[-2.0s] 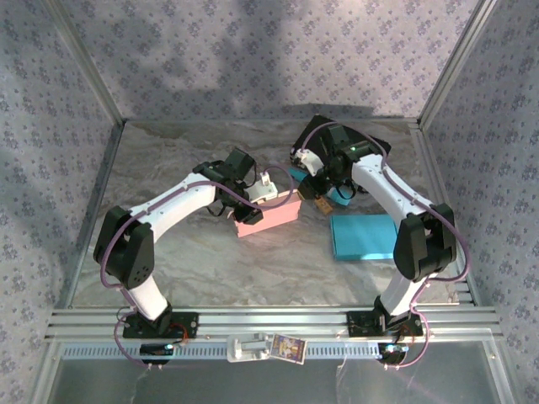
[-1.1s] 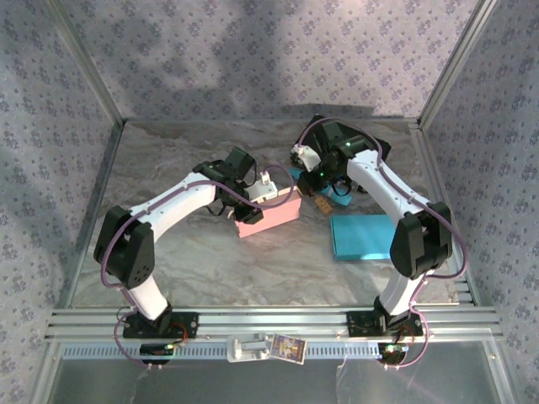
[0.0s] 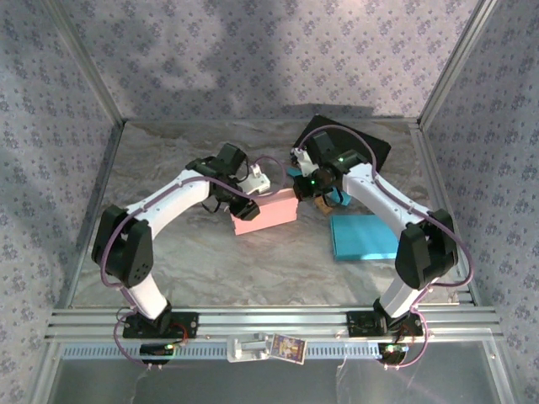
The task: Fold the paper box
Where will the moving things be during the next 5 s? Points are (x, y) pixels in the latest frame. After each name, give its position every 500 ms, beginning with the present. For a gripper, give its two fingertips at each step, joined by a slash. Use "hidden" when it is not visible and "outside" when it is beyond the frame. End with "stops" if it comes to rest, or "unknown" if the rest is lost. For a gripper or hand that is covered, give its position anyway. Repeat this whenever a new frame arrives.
robot's left gripper: (248, 203)/(256, 214) (236, 196)/(249, 207) (211, 199)/(224, 205) (212, 203)/(222, 205) (220, 204)/(225, 205) (222, 202)/(226, 203) (222, 202)/(224, 203) (225, 200)/(225, 200) (227, 200)/(227, 200) (229, 198)/(229, 198) (228, 203)/(228, 203)

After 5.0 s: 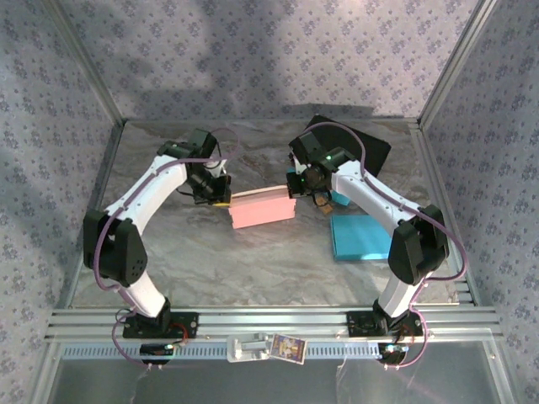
pink paper box: (262, 207) (263, 207) (264, 207) (264, 207) (264, 207) (264, 206) (264, 207) (265, 207) (267, 208) (269, 213) (274, 233)
robot's left gripper: (228, 204)/(228, 204) (229, 207)/(229, 207) (230, 207)/(230, 207) (230, 206)/(230, 206) (228, 206)/(232, 206) (218, 198)/(228, 193) (226, 208)/(232, 204) (228, 206)/(233, 203) (229, 207)/(233, 204) (237, 216)/(242, 215) (231, 242)/(238, 241)
robot's right gripper: (295, 191)/(295, 191) (292, 192)/(298, 191) (296, 175)/(308, 186) (287, 182)/(295, 198) (291, 188)/(295, 197) (291, 189)/(295, 197) (291, 191)/(295, 198) (293, 187)/(302, 198) (295, 194)/(303, 204) (299, 200)/(306, 207) (306, 220)/(320, 227)

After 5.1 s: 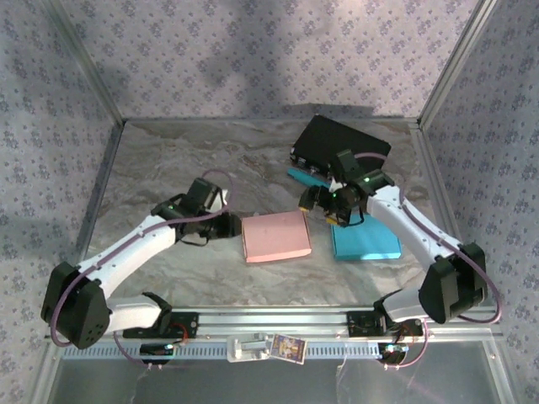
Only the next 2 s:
robot's left gripper: (230, 231)/(239, 230) (155, 201)/(188, 190) (146, 213)/(177, 211) (153, 196)/(183, 195) (144, 199)/(173, 194)
robot's right gripper: (304, 208)/(327, 219) (374, 201)/(406, 214) (378, 212)/(408, 221) (369, 196)/(398, 201) (364, 191)/(393, 194)

